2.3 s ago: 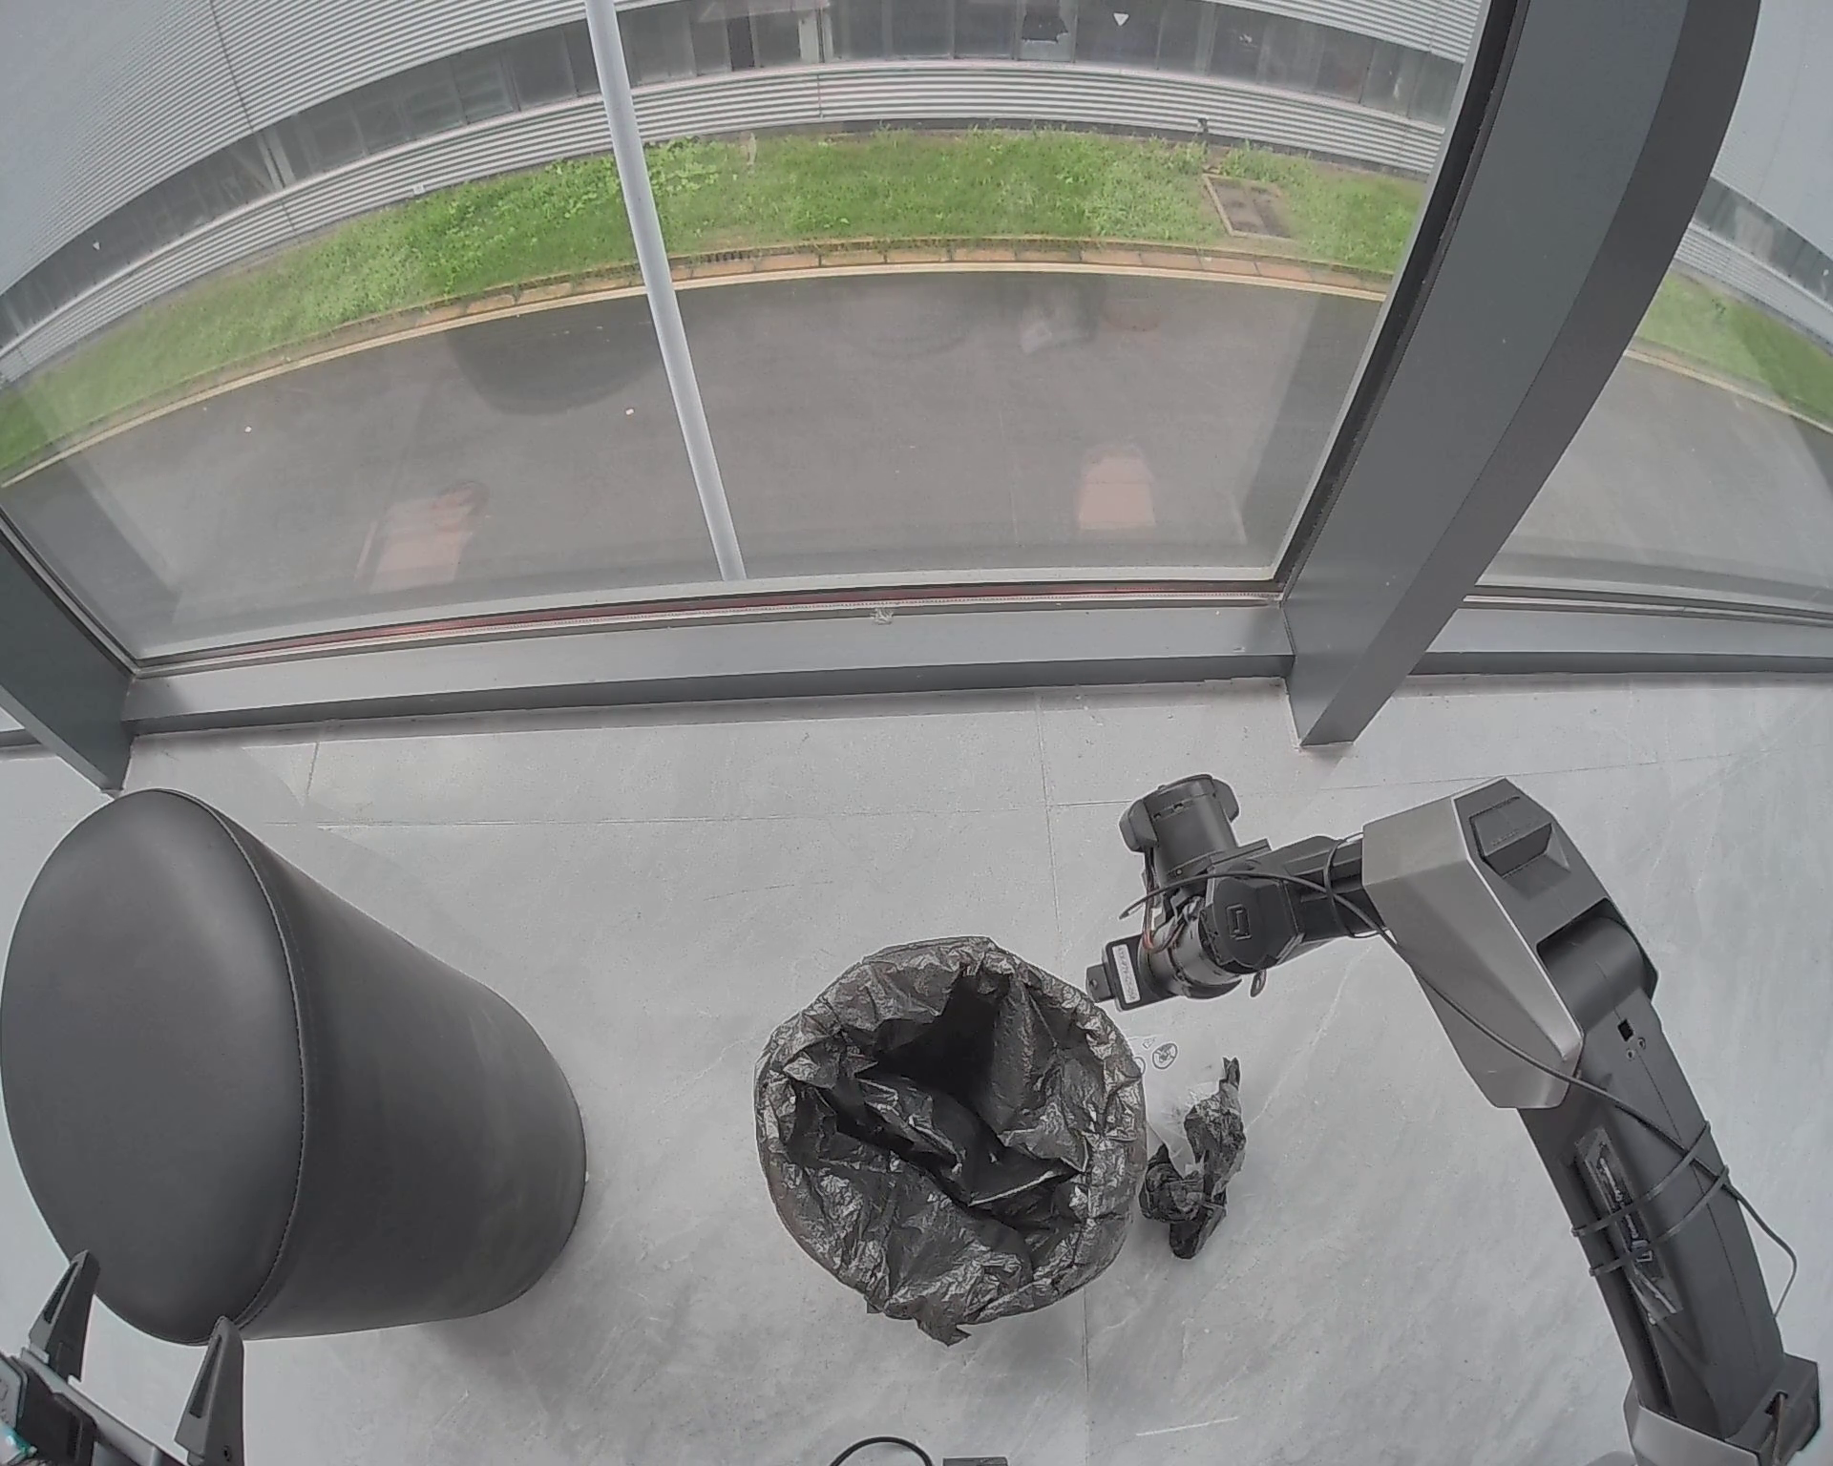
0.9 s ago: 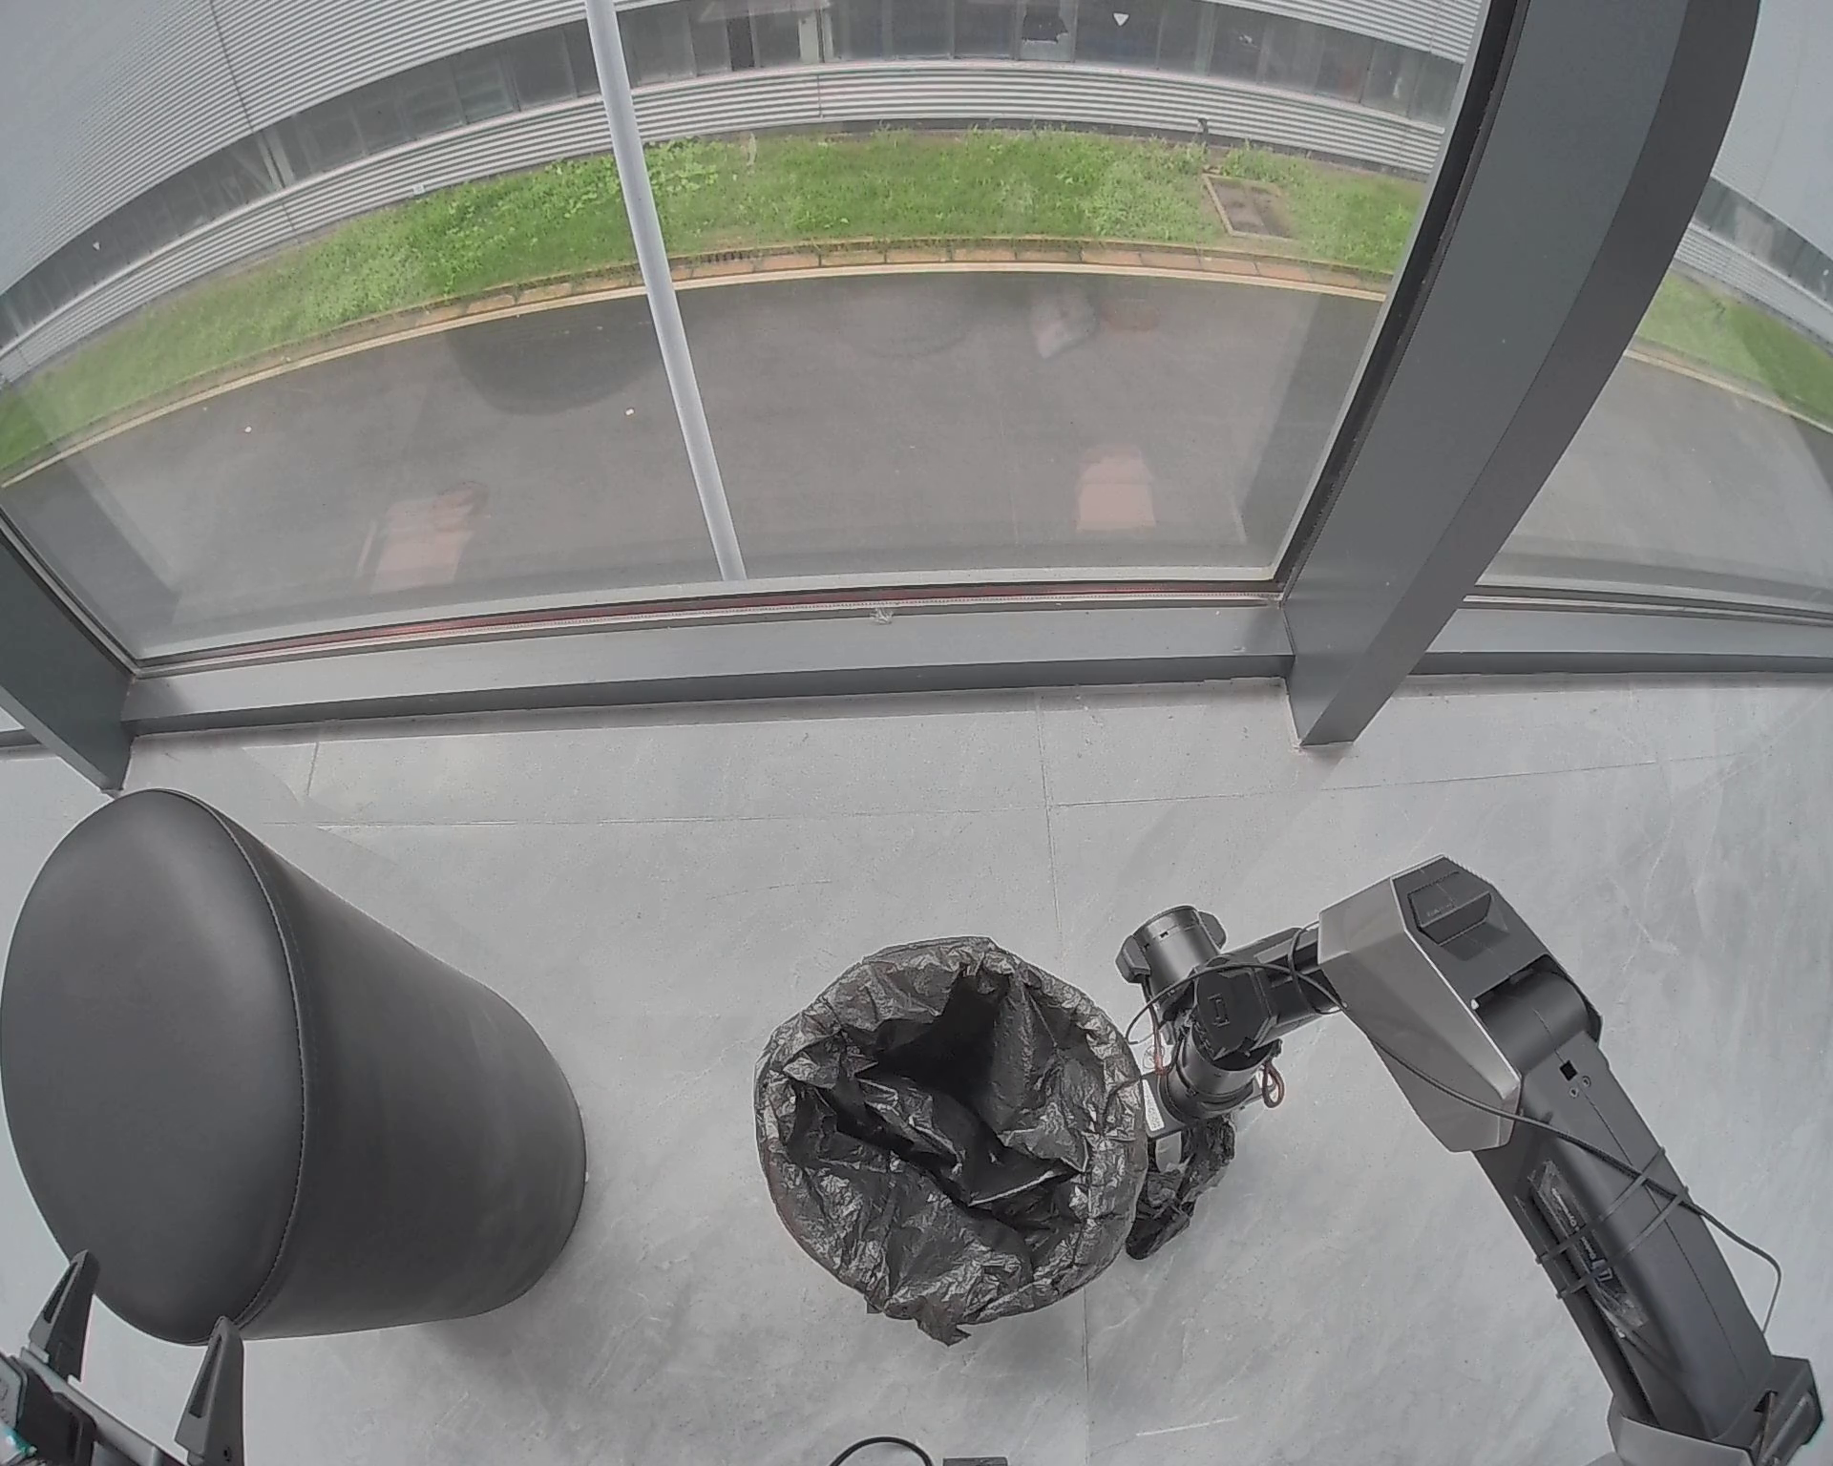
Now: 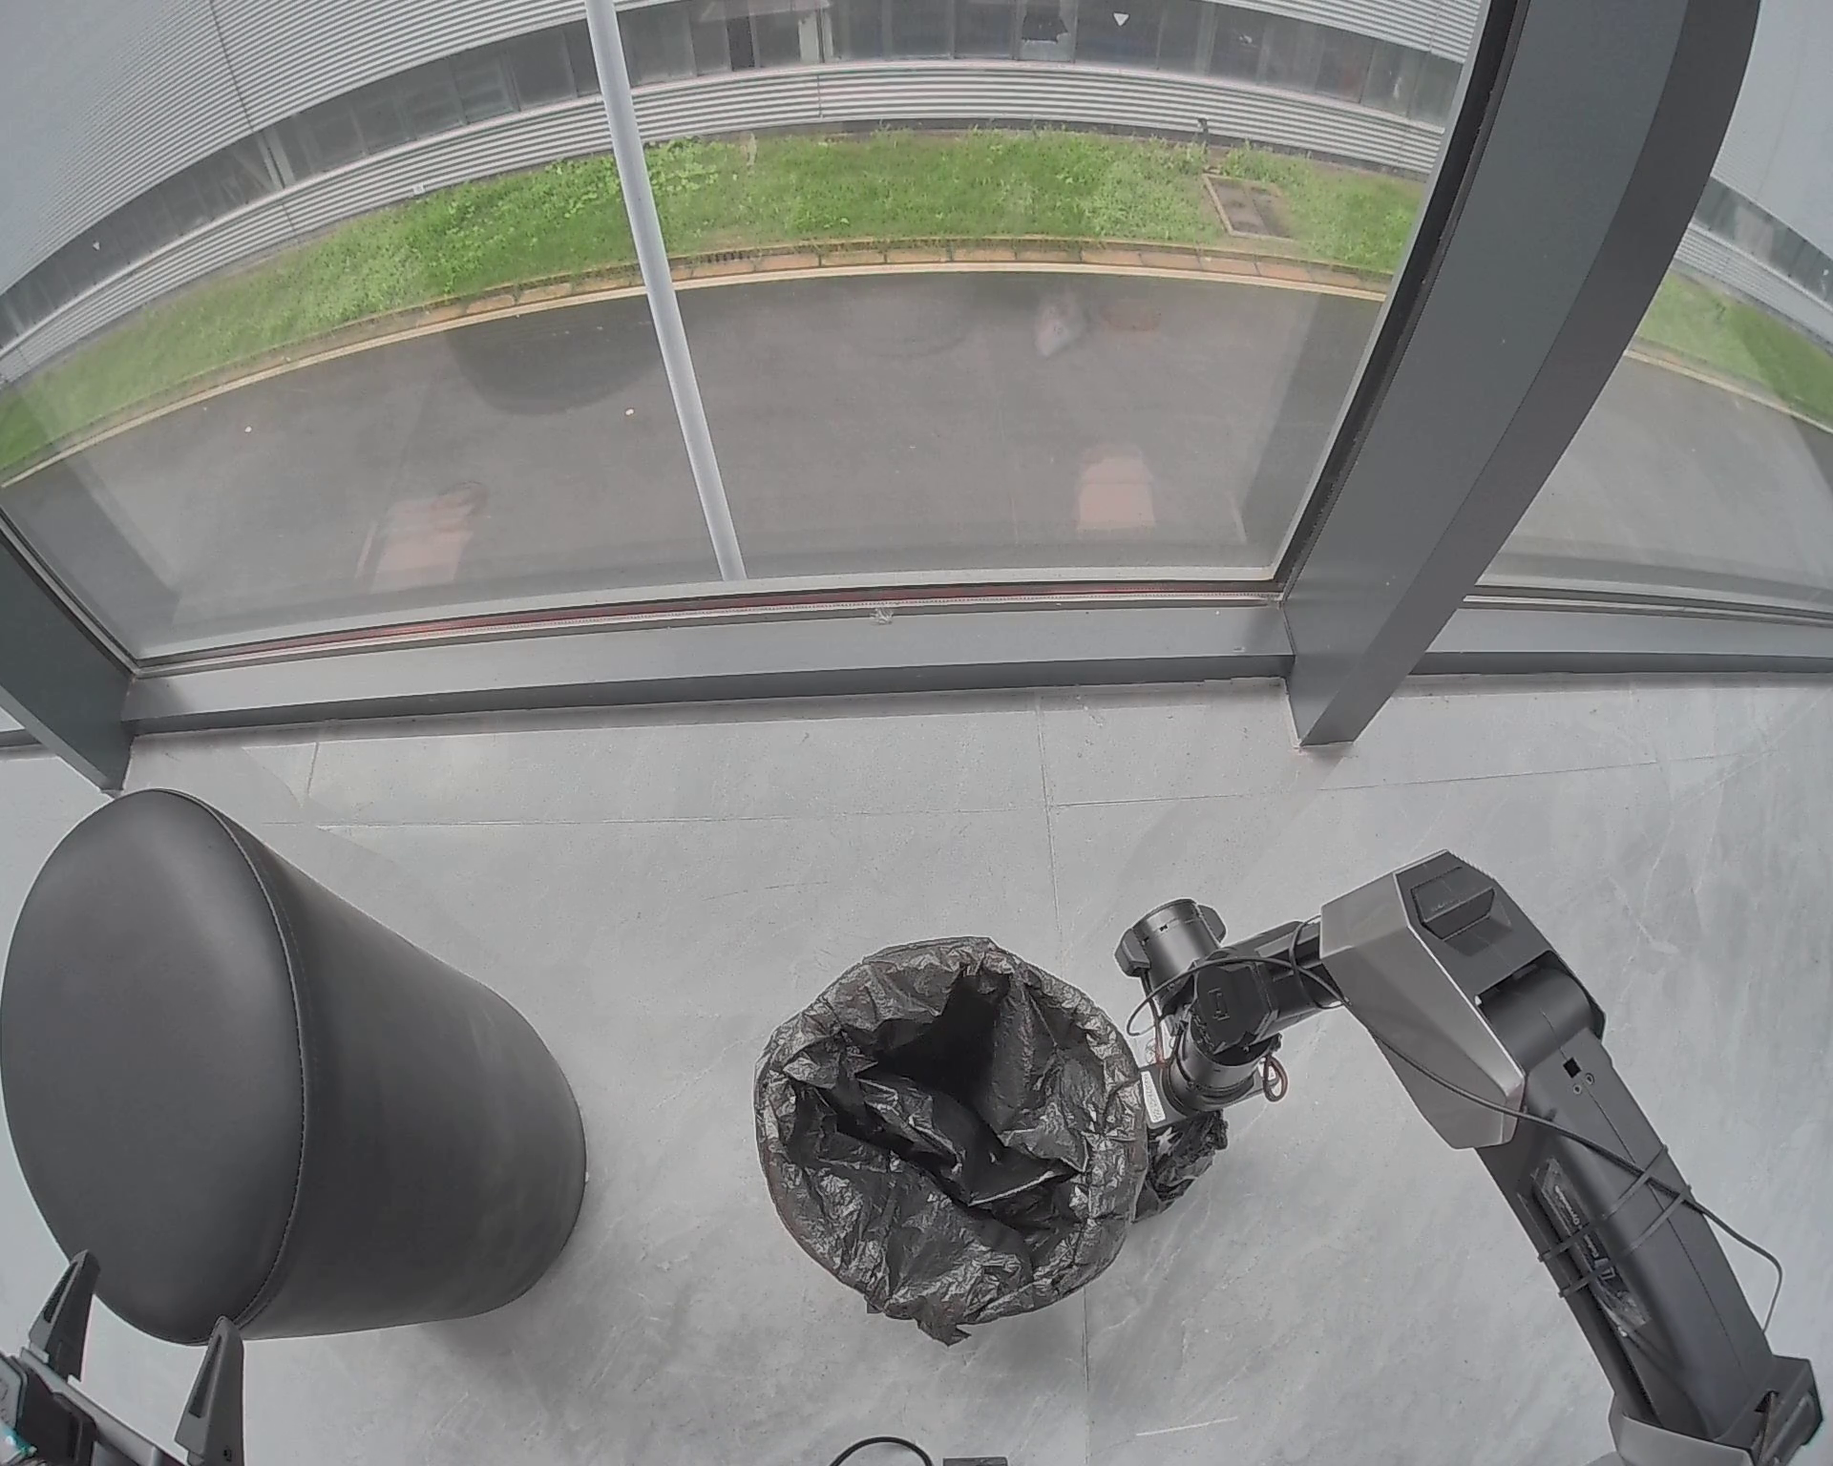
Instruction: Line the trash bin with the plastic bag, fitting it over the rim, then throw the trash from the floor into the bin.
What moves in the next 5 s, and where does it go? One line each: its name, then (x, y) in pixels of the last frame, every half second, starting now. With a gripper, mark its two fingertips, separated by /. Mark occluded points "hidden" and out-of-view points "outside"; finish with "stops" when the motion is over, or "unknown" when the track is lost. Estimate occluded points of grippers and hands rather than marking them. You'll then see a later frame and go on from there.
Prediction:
crumpled black plastic trash: (1180, 1154) (1194, 1102) (1140, 1038) (1086, 974) (1022, 962) (939, 1134) (939, 1184) (936, 1194) (938, 1188) (945, 1192) (958, 1195)
robot's right gripper: (1185, 1108)/(1194, 1105) (1217, 1042)/(1226, 1039) (1312, 889)/(1321, 884) (1274, 756)/(1285, 751) (1043, 839)/(1057, 830) (944, 1029)/(956, 1019) (972, 1147)/(980, 1136) (916, 1096)/(925, 1086) (907, 1081)/(915, 1071) (864, 1132)/(966, 1018) (862, 1133)/(965, 1018)

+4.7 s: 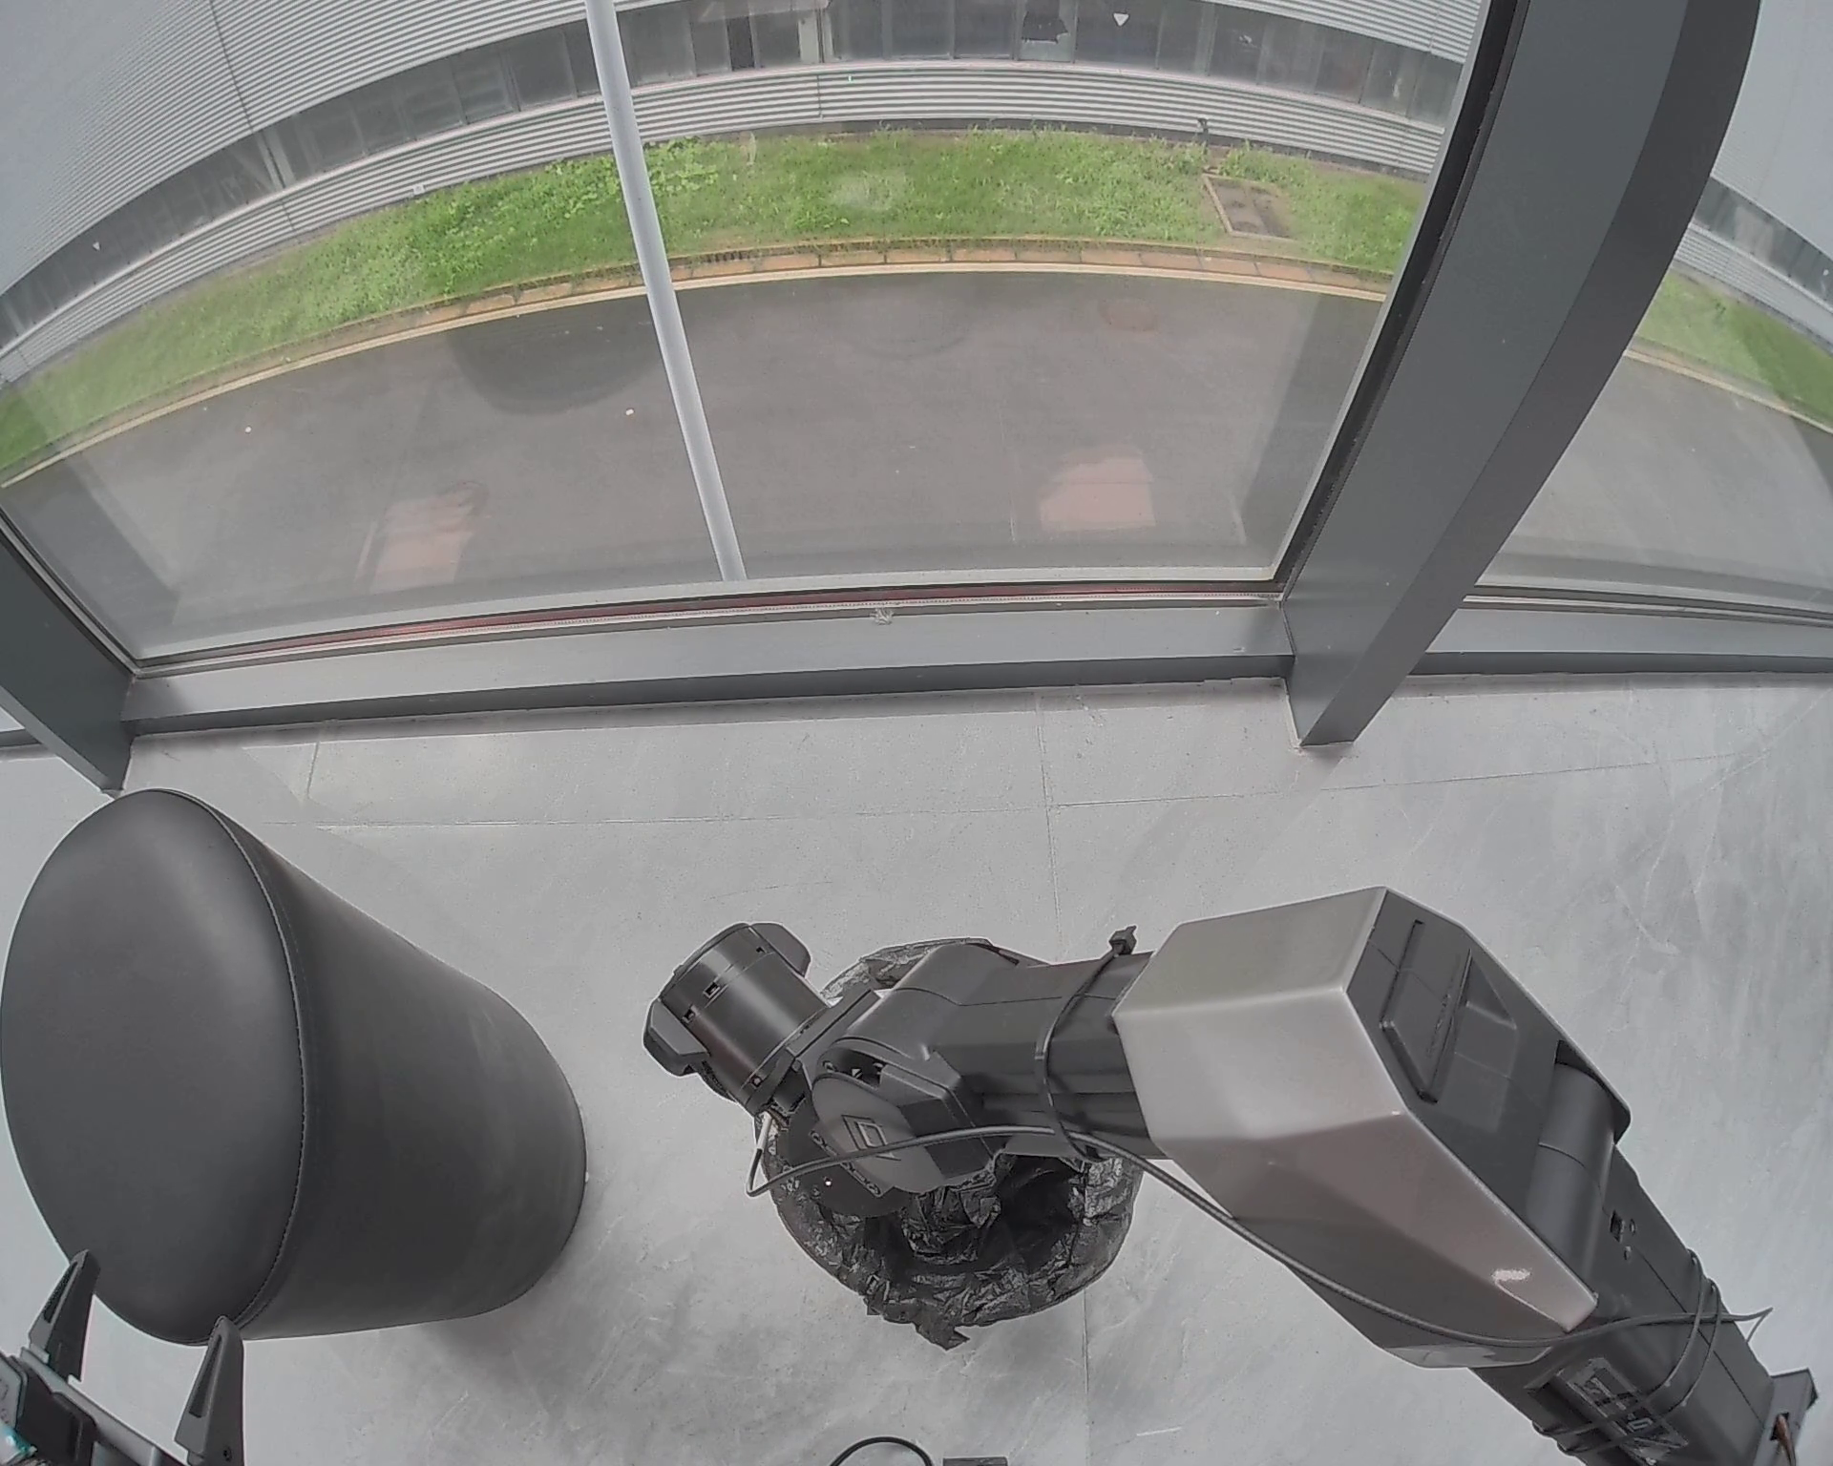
robot's right gripper: (863, 1133)/(966, 1019) (867, 1114)/(973, 999) (868, 1090)/(971, 982) (917, 1052)/(921, 1048) (891, 1035)/(895, 1031) (900, 1024)/(904, 1021) (925, 1052)/(929, 1049) (950, 1073)/(953, 1070) (985, 1119)/(988, 1116) (1011, 1157)/(1014, 1154) (1028, 1143)/(1032, 1140)

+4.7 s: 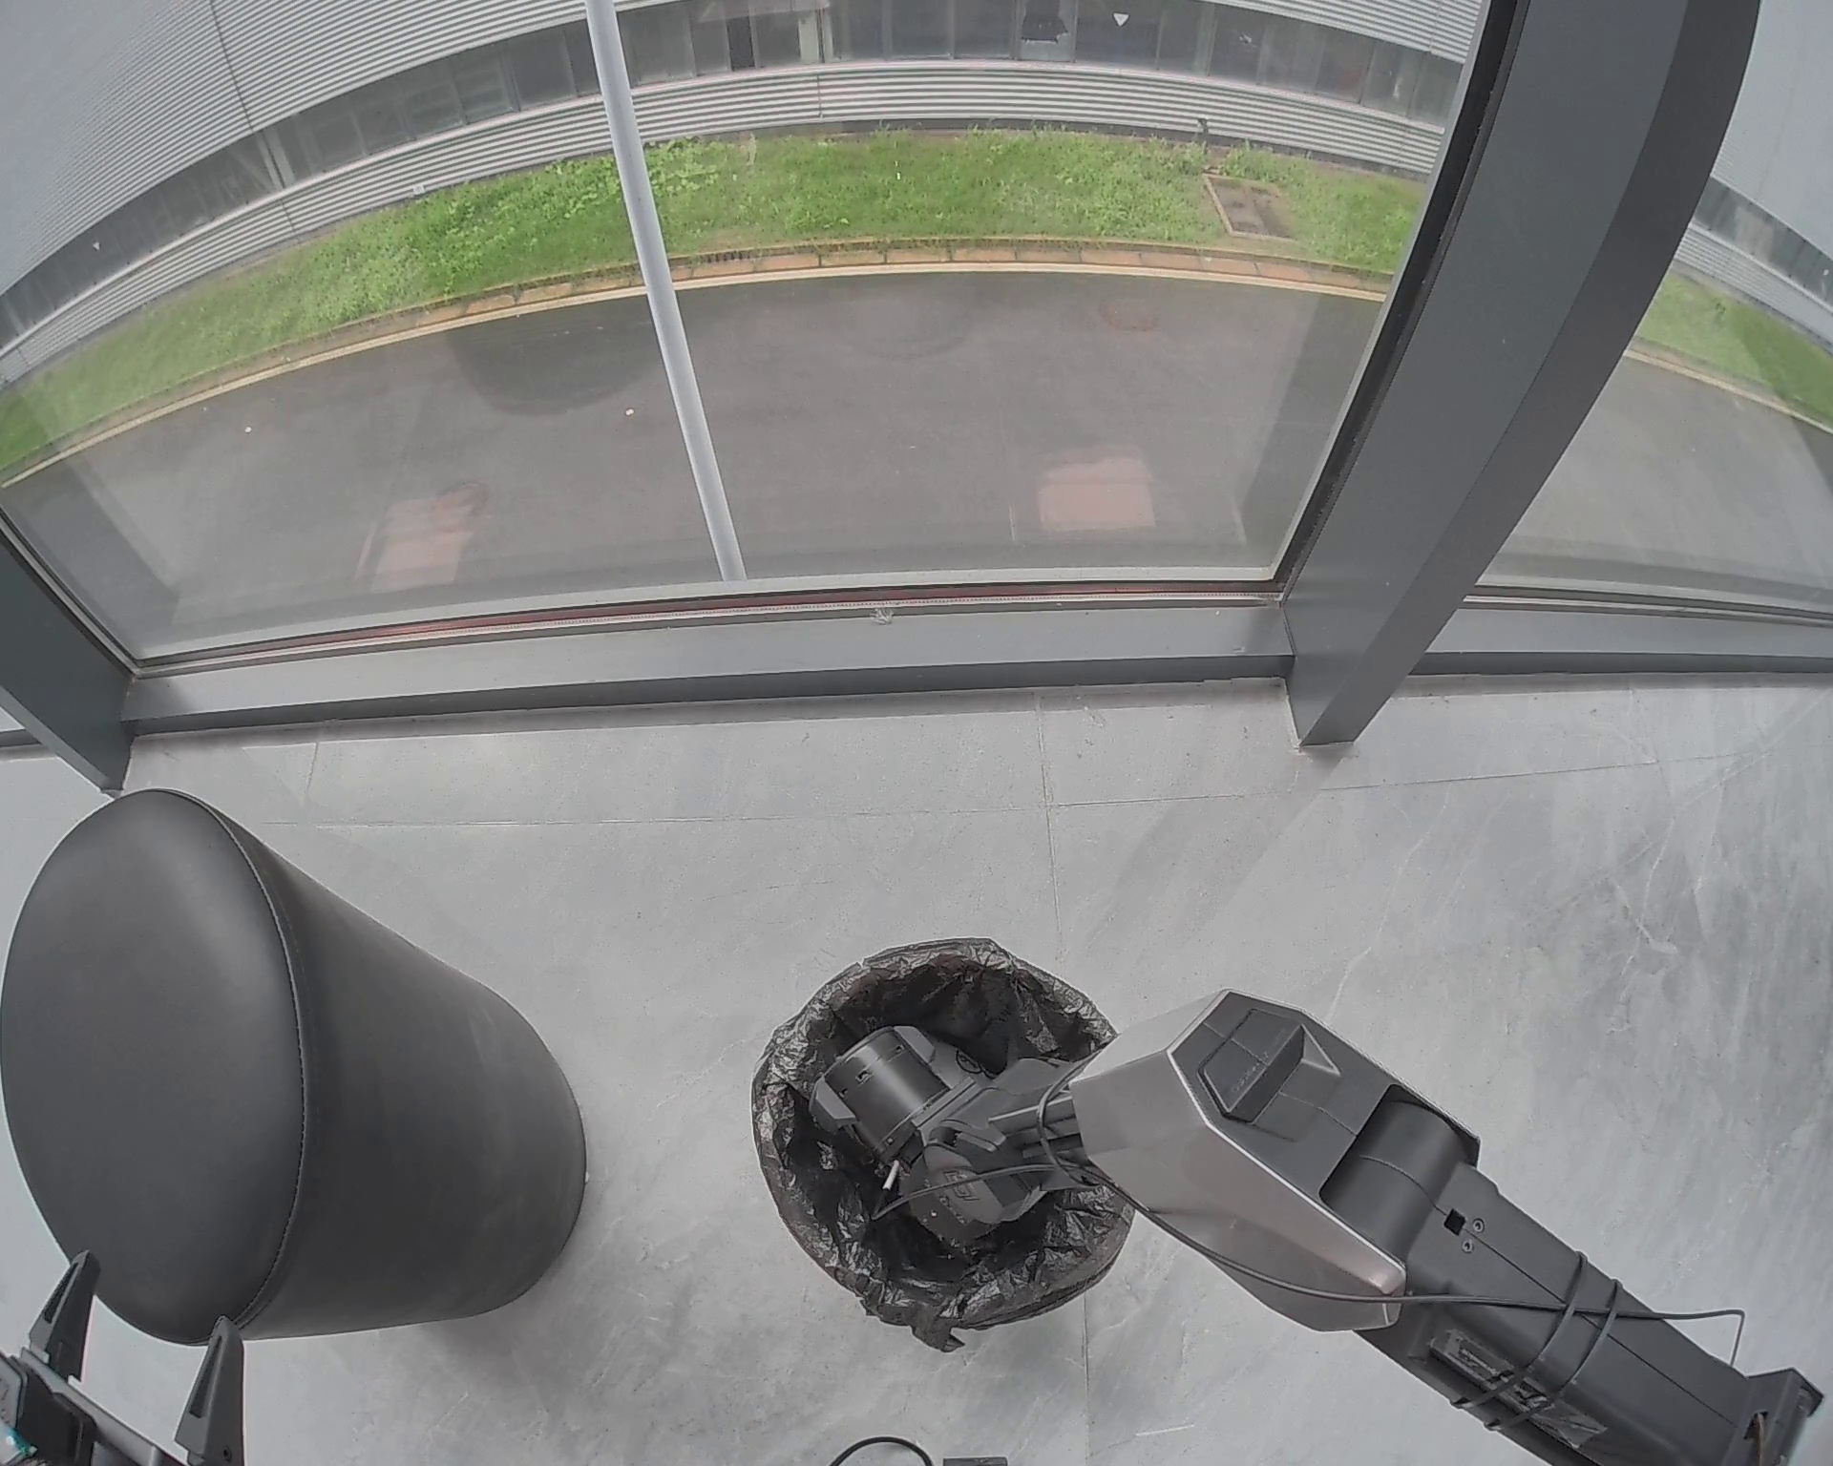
robot's right gripper: (1011, 1143)/(1015, 1140) (1031, 1144)/(1035, 1141) (1000, 1073)/(1003, 1070) (989, 975)/(993, 971) (1016, 862)/(1020, 858) (1227, 634)/(1233, 629) (1804, 500)/(1808, 497) outside stops

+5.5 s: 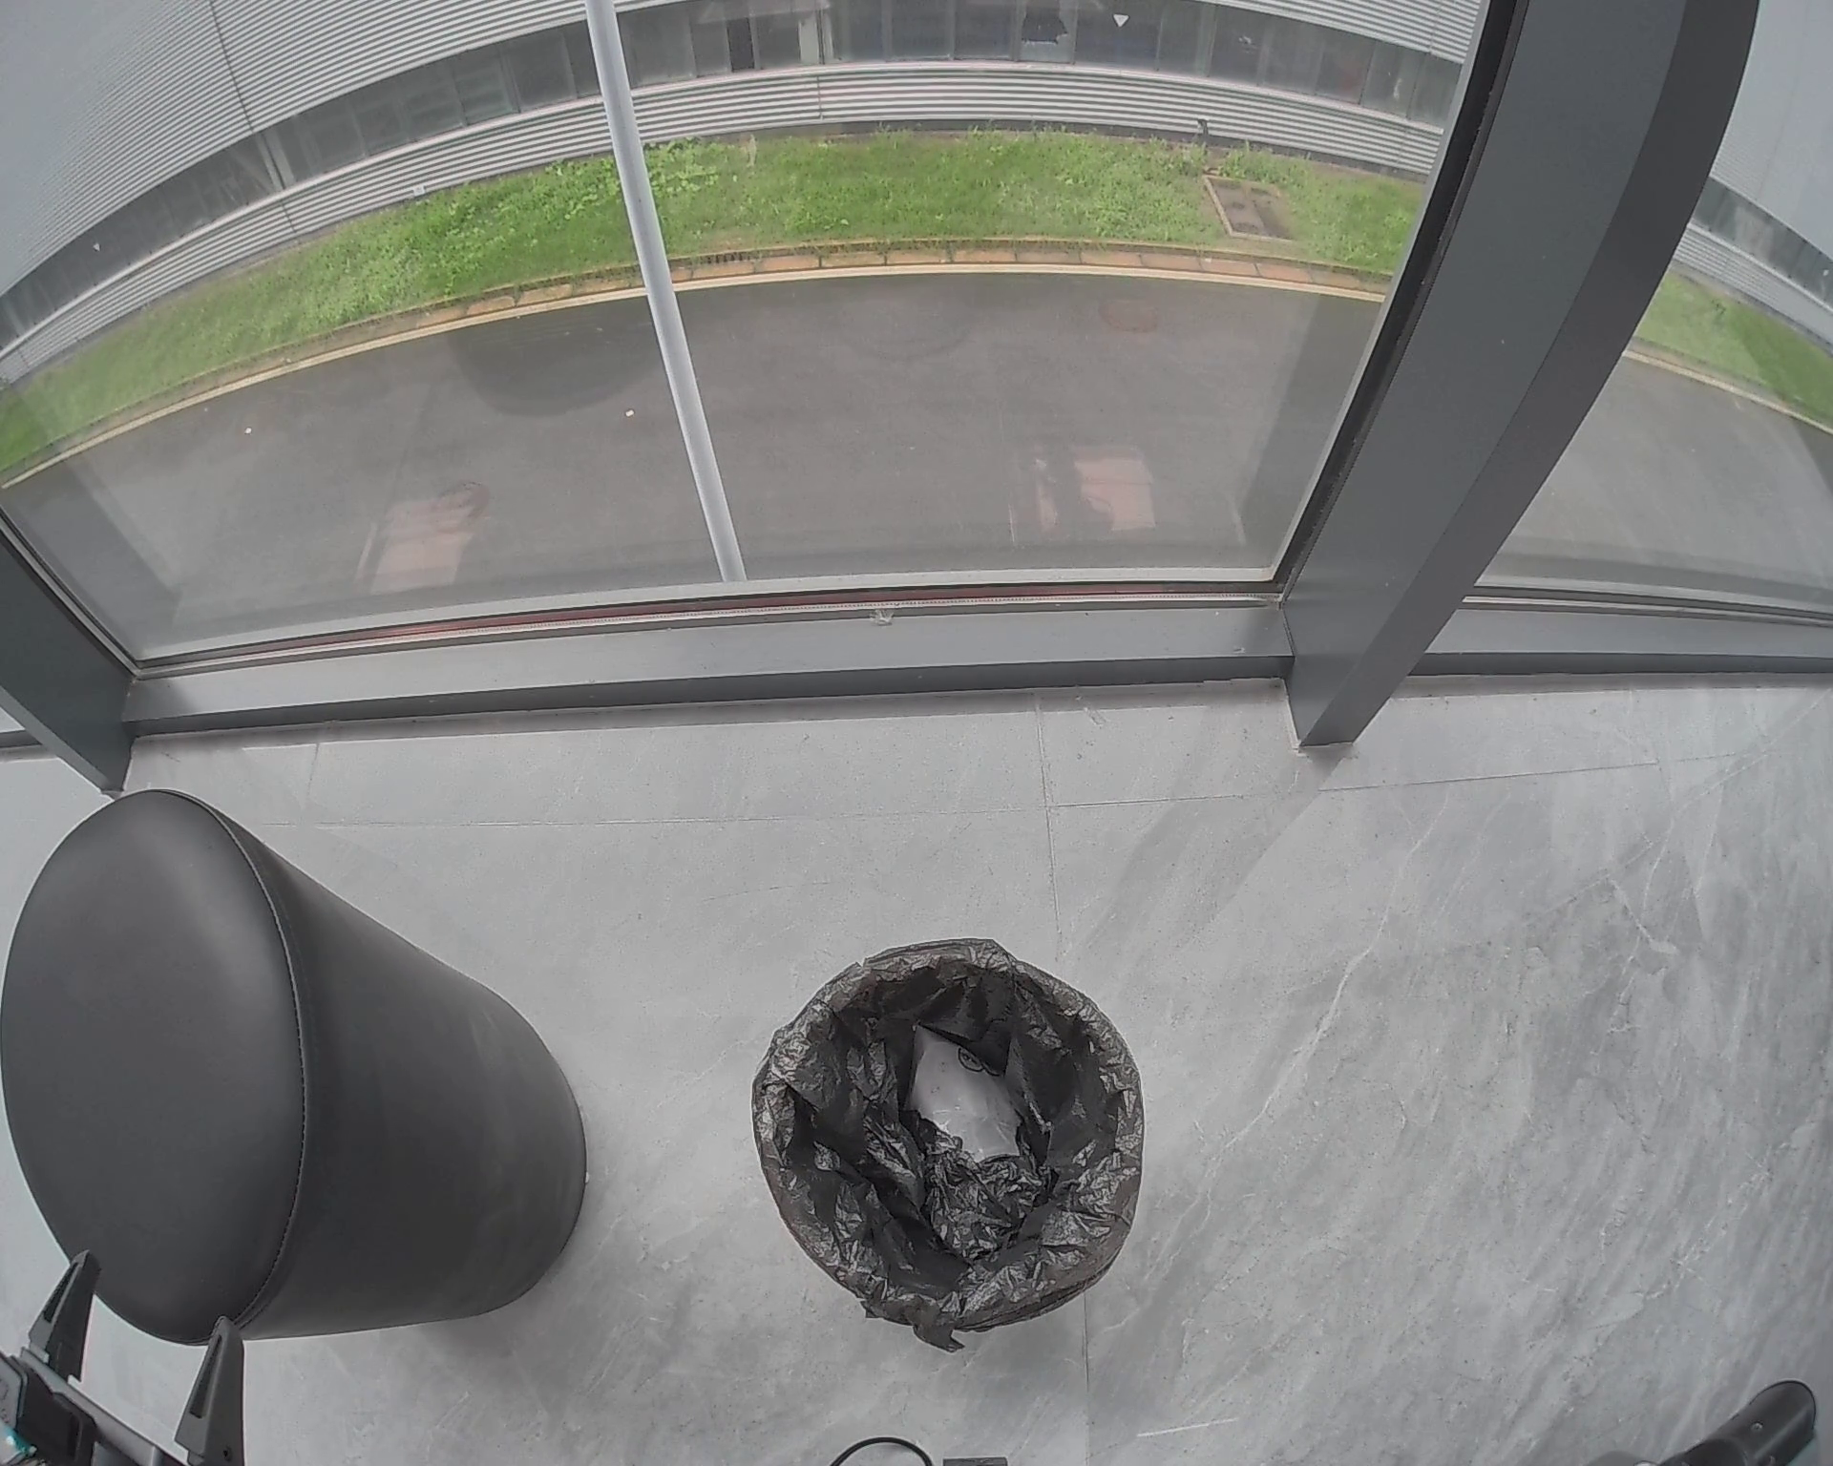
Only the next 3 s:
robot's right gripper: outside outside (1817, 1163)/(1821, 1161) (1788, 1185)/(1792, 1182) stops

